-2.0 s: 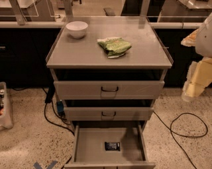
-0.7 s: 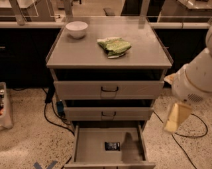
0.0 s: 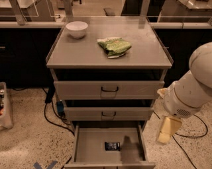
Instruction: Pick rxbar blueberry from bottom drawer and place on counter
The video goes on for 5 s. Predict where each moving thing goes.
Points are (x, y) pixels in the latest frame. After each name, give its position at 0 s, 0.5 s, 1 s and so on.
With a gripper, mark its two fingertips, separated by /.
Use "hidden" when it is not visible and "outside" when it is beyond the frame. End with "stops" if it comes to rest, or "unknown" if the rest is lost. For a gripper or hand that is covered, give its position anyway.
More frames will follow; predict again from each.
robot gripper: (158, 91)/(161, 143) (152, 98)/(155, 148) (142, 110)/(145, 154) (139, 116)/(142, 159) (136, 122)/(138, 164) (130, 129)/(132, 167) (120, 137)/(123, 168) (118, 140)/(121, 168) (118, 140)/(121, 168) (116, 137)/(119, 167) (114, 133)/(118, 163)

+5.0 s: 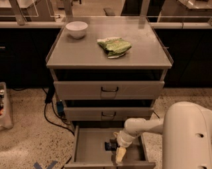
robot gripper: (114, 133)/(118, 163) (111, 133)/(115, 161) (111, 133)/(115, 160) (111, 133)/(116, 159) (112, 133)/(117, 158) (113, 135)/(117, 161) (112, 137)/(118, 162) (112, 137)/(117, 162) (111, 136)/(116, 160) (109, 134)/(115, 158) (109, 135)/(114, 155)

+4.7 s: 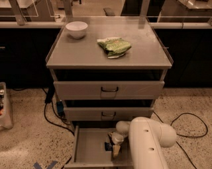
robot gripper: (109, 134)/(115, 157) (109, 135)/(113, 154) (109, 137)/(112, 151) (110, 138)/(111, 149) (110, 138)/(111, 149) (110, 138)/(111, 149) (111, 138)/(112, 147) (113, 138)/(113, 144) stops

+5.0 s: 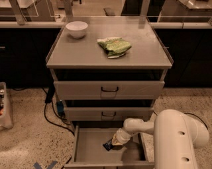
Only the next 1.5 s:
robot gripper: (113, 138)/(113, 145) (117, 130)/(122, 150) (125, 118)/(131, 149) (138, 114)/(141, 149)

